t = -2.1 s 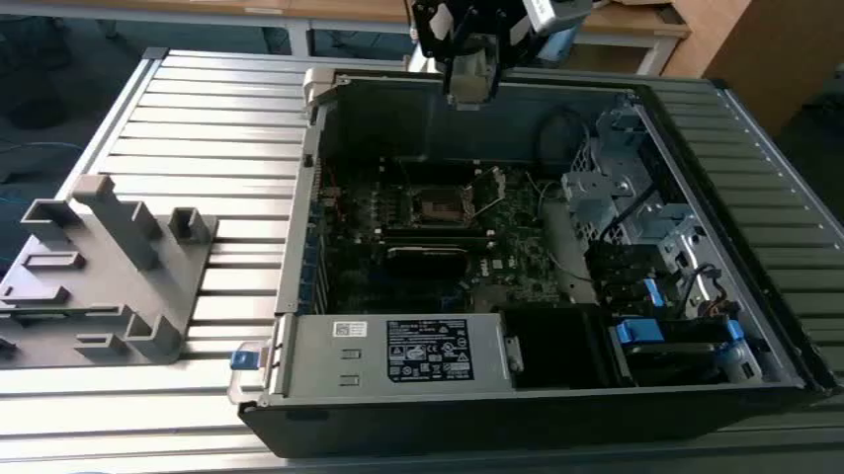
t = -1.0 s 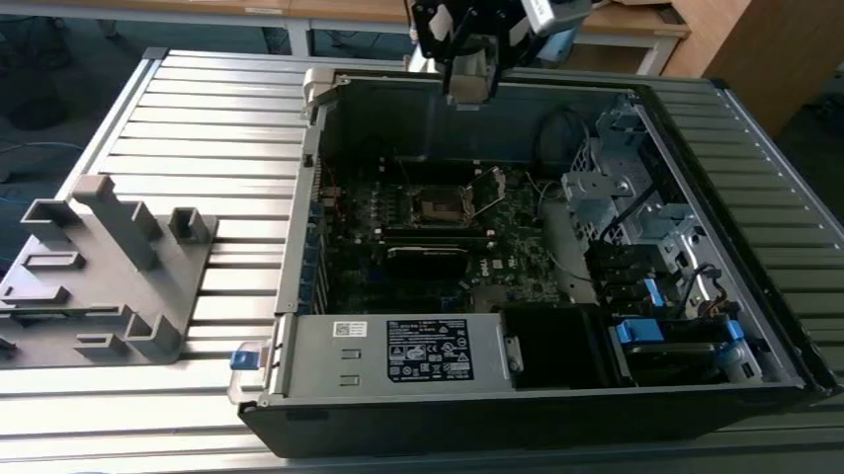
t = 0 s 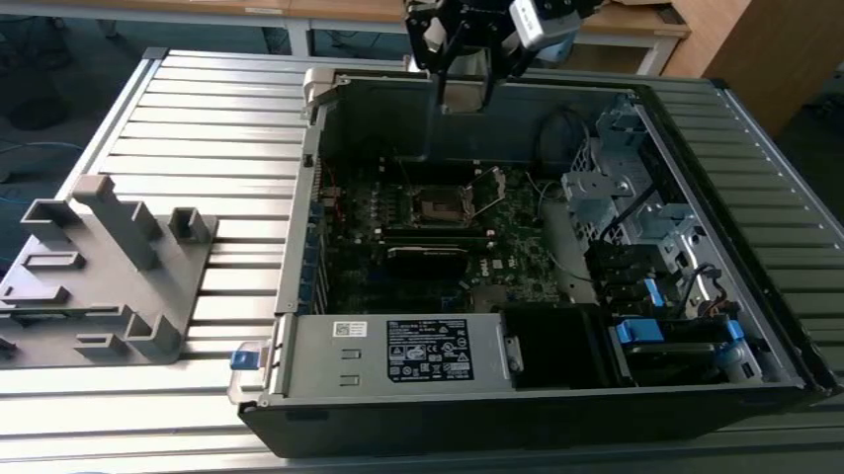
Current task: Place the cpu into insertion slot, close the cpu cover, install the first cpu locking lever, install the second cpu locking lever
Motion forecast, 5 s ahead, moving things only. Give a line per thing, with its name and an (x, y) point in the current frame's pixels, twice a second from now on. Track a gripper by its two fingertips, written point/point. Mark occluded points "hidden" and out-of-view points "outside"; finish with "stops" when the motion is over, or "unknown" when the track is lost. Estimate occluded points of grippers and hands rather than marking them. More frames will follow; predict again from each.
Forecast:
silver CPU chip: (463, 97) (459, 104) (457, 109) (456, 115) (455, 119) (454, 122) stops
gripper: (481, 104)/(441, 101) (476, 110)/(438, 107) (474, 114)/(436, 112) (473, 119)/(435, 117) (472, 125)/(434, 123) (471, 128)/(434, 126) stops

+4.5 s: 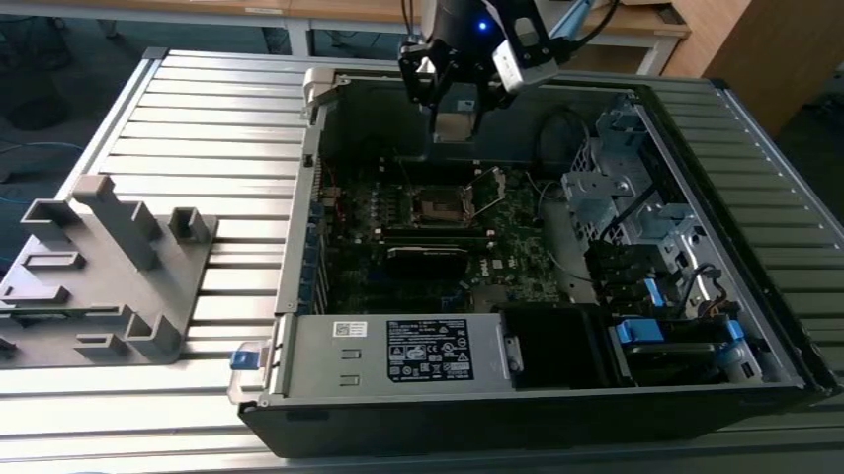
silver CPU chip: (454, 126) (453, 129) (452, 131) (451, 133) (451, 135) (451, 136) (451, 138) (450, 142) stops
gripper: (470, 132)/(433, 130) (469, 134)/(433, 132) (469, 135)/(433, 133) (469, 139)/(432, 136) (468, 142)/(432, 140) (468, 142)/(432, 140) (468, 143)/(432, 141) (467, 147)/(431, 145) stops

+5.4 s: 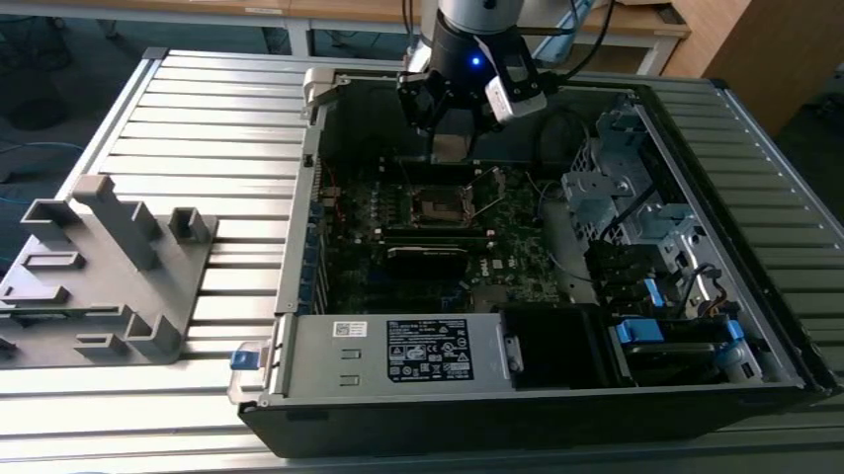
silver CPU chip: (450, 147) (449, 151) (448, 154) (447, 158) (447, 161) (446, 165) (444, 167) (443, 172) (442, 176) stops
gripper: (466, 153)/(430, 151) (465, 155)/(430, 153) (465, 159)/(430, 157) (464, 159)/(430, 157) (463, 162)/(428, 160) (461, 167)/(427, 165) (460, 172)/(426, 170) (459, 176)/(426, 175) (457, 179)/(424, 178) (455, 184)/(423, 182) (455, 186)/(422, 185)

